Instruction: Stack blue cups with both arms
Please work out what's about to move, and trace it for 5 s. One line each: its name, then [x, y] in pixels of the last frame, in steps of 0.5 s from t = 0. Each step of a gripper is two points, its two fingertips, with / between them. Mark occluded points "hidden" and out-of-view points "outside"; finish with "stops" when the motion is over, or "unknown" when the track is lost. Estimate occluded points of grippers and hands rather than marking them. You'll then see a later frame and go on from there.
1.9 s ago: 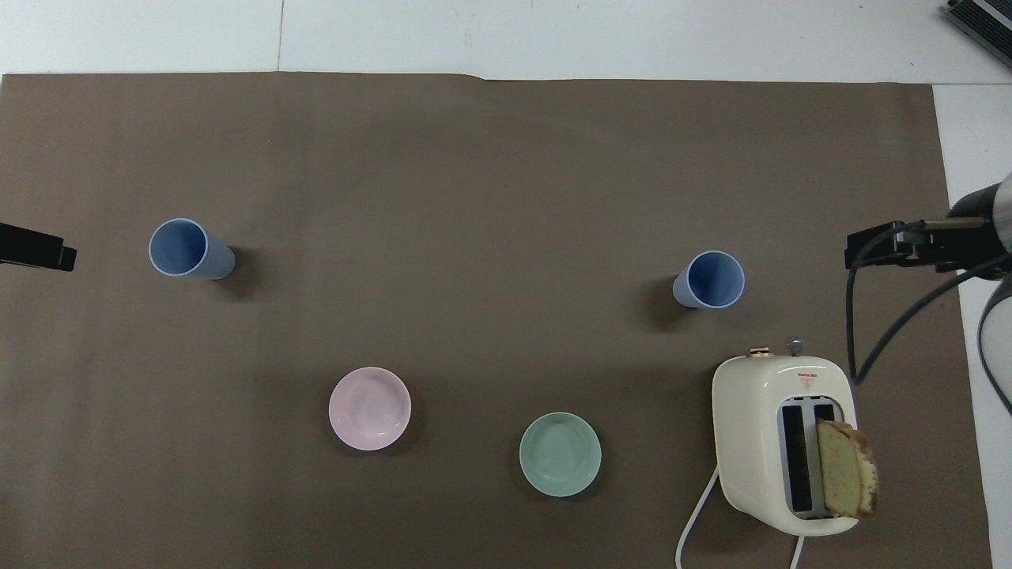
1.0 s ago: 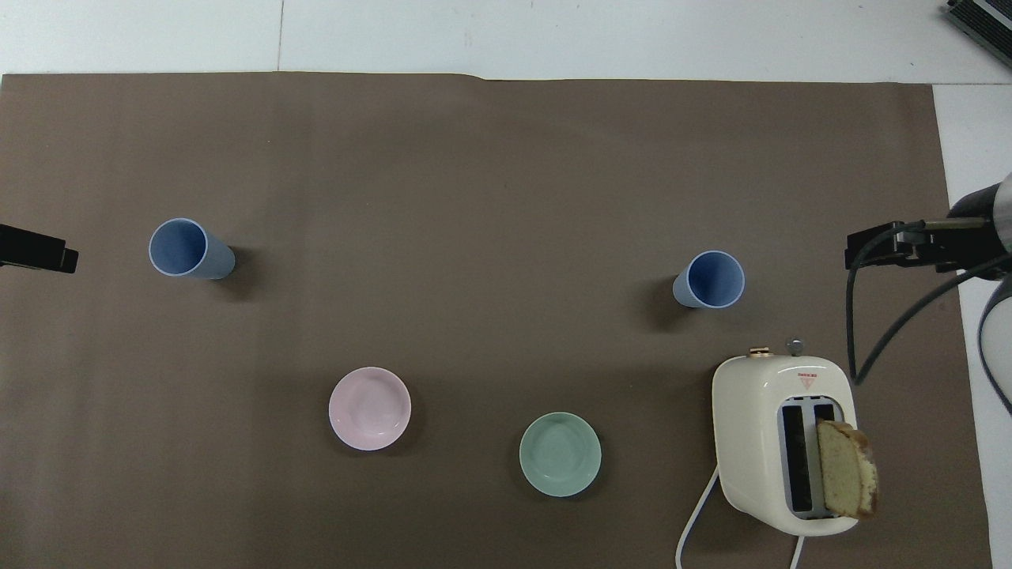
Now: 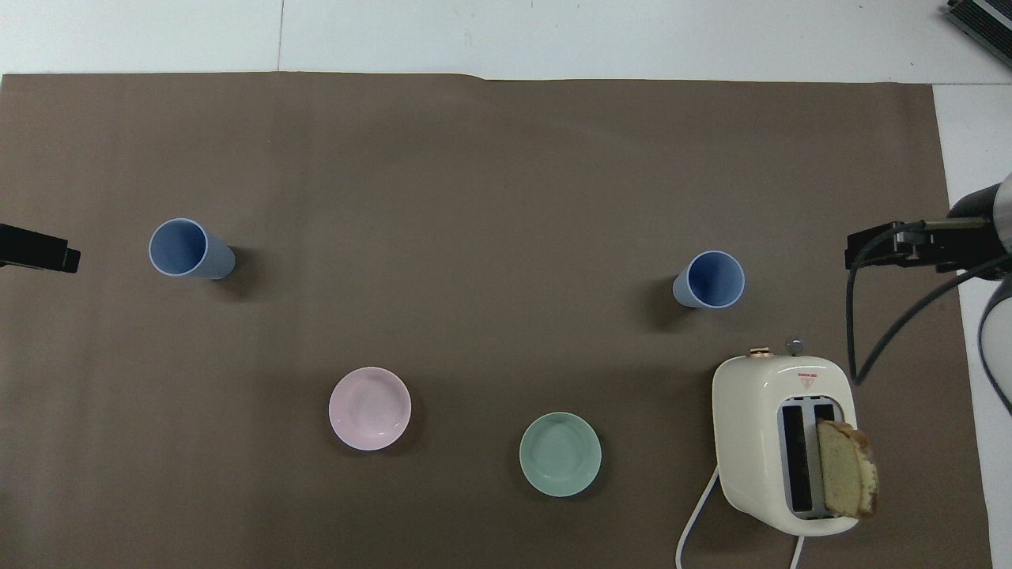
blue cup: [190, 250] [190, 250] [190, 250] [190, 250] [190, 250] [190, 250] [190, 250] [190, 250] [191, 250] [196, 248] [262, 231]
robot's left gripper: [65, 259]/outside [65, 257]/outside [61, 249]/outside [71, 237]/outside [108, 212]/[30, 204] [135, 221]/[71, 213] [163, 240]/[108, 233] [177, 248]/[134, 244] [181, 253]/[154, 251] [172, 254]/[170, 254] [235, 224]/[232, 224]

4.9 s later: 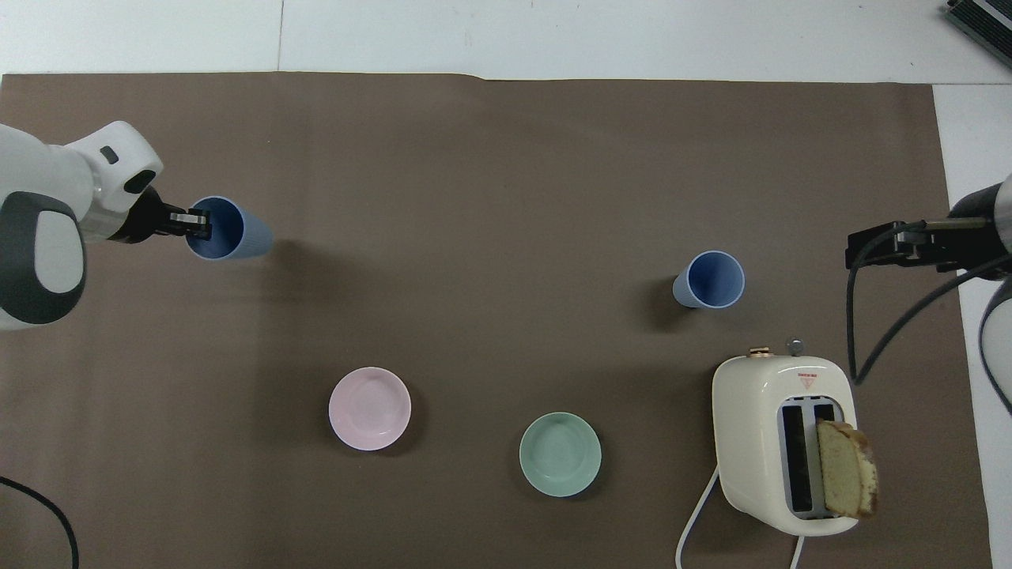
blue cup: [228, 229] [382, 236] [437, 259] [480, 278] stops
blue cup: [710, 280] [710, 280] [710, 280] [710, 280] [710, 280] [710, 280] [710, 280] [710, 280] [710, 280] [700, 265] [653, 228]
robot's left gripper: [203, 229]/[201, 229] [360, 237]/[358, 237] [451, 277]/[449, 277] [472, 281]/[440, 284] [445, 250]/[383, 254] [307, 233]/[235, 230] [164, 216]/[80, 211] [82, 219]/outside [85, 250]/outside stops
robot's right gripper: [938, 260]/[852, 258] [938, 260]/[853, 258] [938, 260]/[853, 258] [938, 260]/[853, 258] [939, 260]/[855, 256] [886, 248]/[812, 244] [808, 260]/[745, 261] [777, 274]/[718, 276] [746, 277]/[733, 277] [726, 266]/[724, 266] [699, 229]/[696, 229]

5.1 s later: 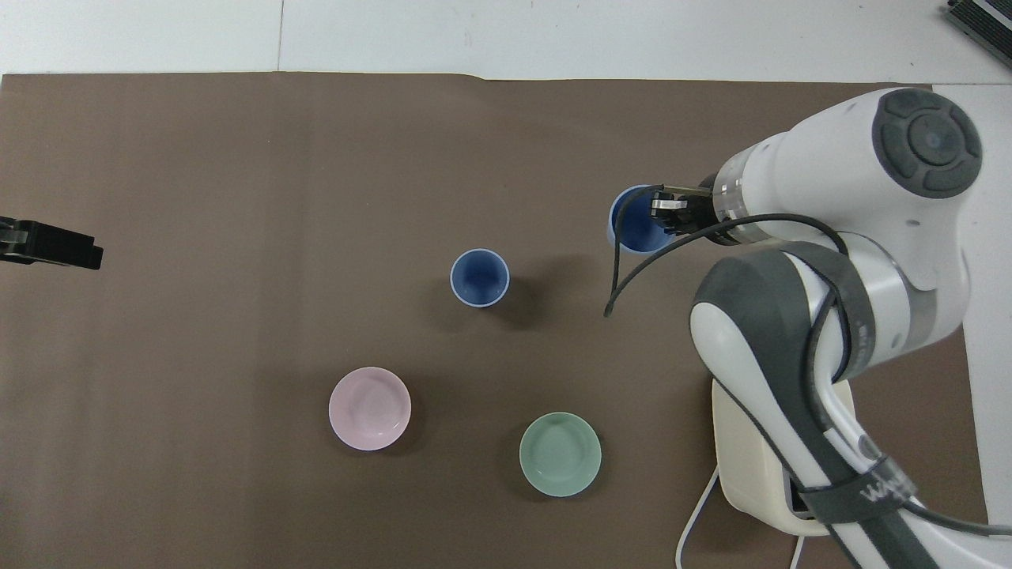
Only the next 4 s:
blue cup: [642, 220] [515, 239] [475, 272] stops
robot's right gripper: [679, 226]/[676, 225] [550, 247]/[546, 247] [511, 275]/[508, 275] [515, 278]/[512, 277] [516, 280]/[510, 279] [554, 278]/[500, 268] [683, 252]/[609, 242] [823, 252]/[737, 243] [903, 255]/[816, 246]

